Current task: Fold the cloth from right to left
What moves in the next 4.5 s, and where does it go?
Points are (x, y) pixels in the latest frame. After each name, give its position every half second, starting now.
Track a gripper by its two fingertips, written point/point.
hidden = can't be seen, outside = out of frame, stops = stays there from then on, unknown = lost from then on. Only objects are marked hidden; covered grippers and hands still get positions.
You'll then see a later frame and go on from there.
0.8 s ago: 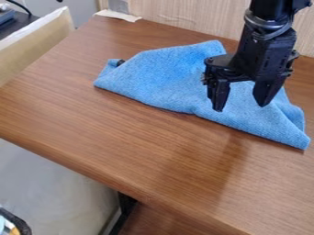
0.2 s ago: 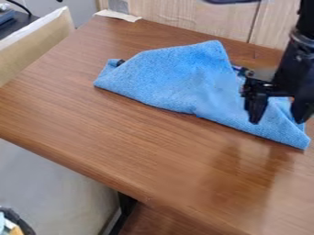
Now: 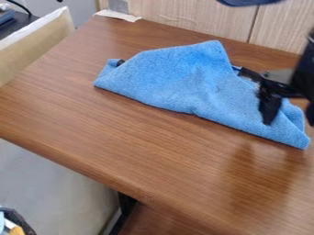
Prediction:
blue cloth: (204, 88) (204, 88) (204, 88) (204, 88) (203, 85) (190, 78) (170, 74) (154, 78) (148, 82) (142, 85)
black robot gripper: (267, 124)/(312, 126) (285, 140)/(312, 142) (298, 151)/(312, 151) (303, 150)/(309, 150) (301, 118)/(307, 119) (224, 69)/(230, 70) (148, 49)/(154, 49) (104, 73)/(117, 69) (82, 97)/(106, 88) (64, 116)/(97, 104)

